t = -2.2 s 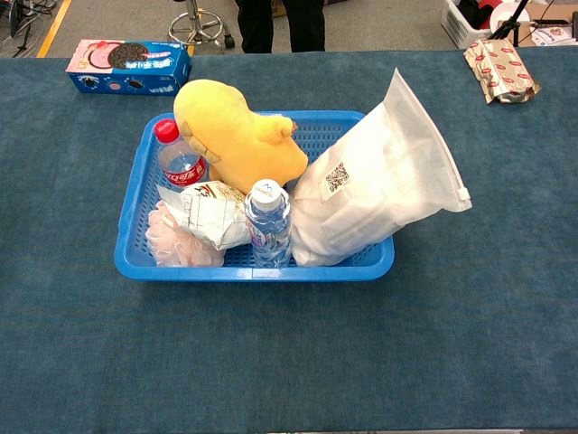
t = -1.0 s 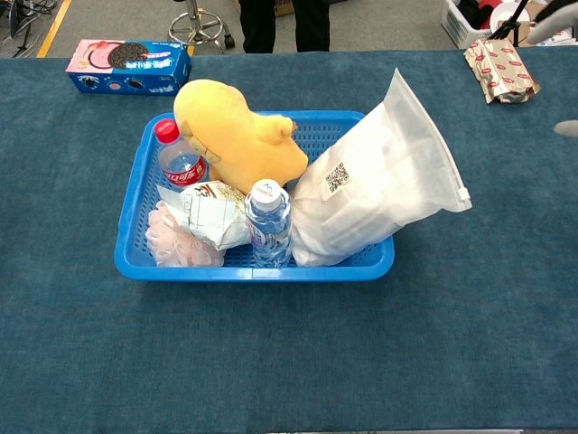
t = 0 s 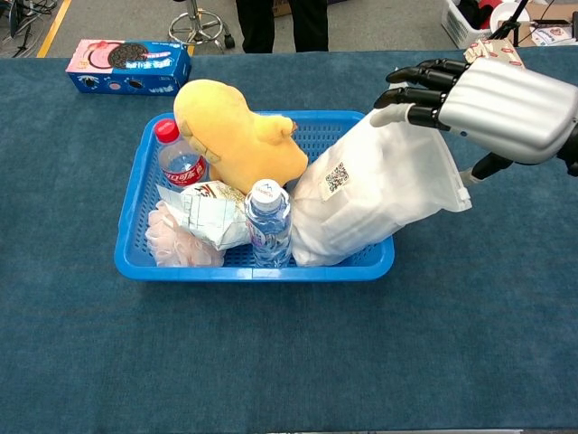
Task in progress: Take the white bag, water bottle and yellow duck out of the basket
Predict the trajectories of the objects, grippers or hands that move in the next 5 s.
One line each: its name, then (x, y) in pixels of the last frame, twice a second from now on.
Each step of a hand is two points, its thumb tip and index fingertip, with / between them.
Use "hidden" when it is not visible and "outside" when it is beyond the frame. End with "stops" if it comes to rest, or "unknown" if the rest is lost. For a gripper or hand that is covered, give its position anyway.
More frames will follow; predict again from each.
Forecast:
white plastic zip bag: (377, 179) (379, 181) (381, 177) (414, 119) (469, 78) (522, 117) (550, 205) (555, 217) stops
right robot hand: (440, 182)/(373, 122) (419, 166)/(386, 152) (421, 142)/(411, 128) (476, 74)/(467, 53) outside outside outside (468, 120)/(421, 54) (371, 164)/(311, 119) (336, 193)/(265, 155) (307, 211)/(223, 171)

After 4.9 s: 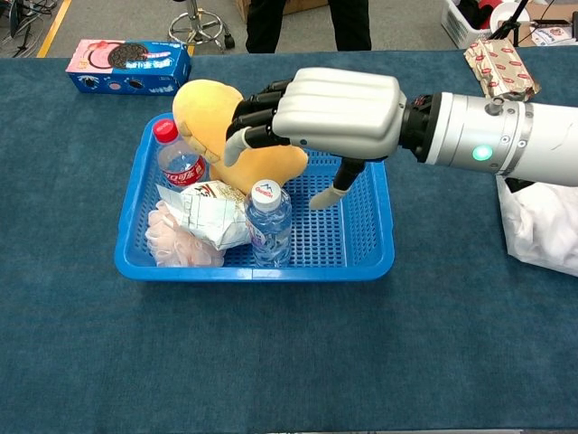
white-capped water bottle: (269, 226) (269, 226) (272, 225) (280, 223) (293, 221) (292, 201) (311, 149) (381, 128) (449, 182) (428, 229) (429, 239)
right robot hand: (312, 204)/(228, 163) (297, 228)/(215, 189) (294, 240)/(223, 206) (294, 241)/(254, 219) (299, 239)/(272, 214) (296, 219)/(274, 191) (314, 170)/(292, 134) (380, 154)/(361, 113) (460, 196)/(433, 155) (482, 214)/(418, 155) (464, 158)/(401, 85)

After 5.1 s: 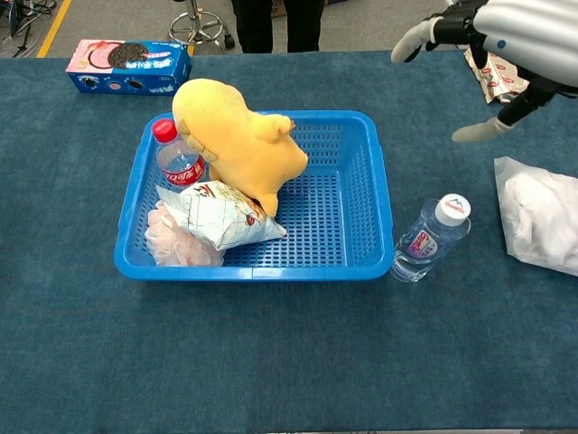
yellow plush duck: (238, 142) (238, 142) (238, 142) (238, 142) (238, 142) (240, 143) (237, 142) (223, 113) (213, 49) (122, 12) (30, 53)
left robot hand: outside (18, 175)/(18, 133) (112, 160)/(133, 99) (156, 158)/(186, 96) (179, 150)/(215, 74) (199, 153)/(241, 66) (200, 150)/(236, 87) (186, 114)/(214, 68) (164, 47)/(194, 0) (79, 5)/(102, 0) (18, 14)/(32, 0)
right robot hand: (455, 137)/(396, 60) (472, 97)/(424, 18) (502, 73)/(465, 0) (513, 75)/(476, 0) (517, 85)/(482, 5) (522, 91)/(488, 14) (524, 96)/(491, 20) (523, 99)/(489, 24) (523, 99)/(489, 22) (525, 102)/(491, 26) (524, 110)/(489, 37)

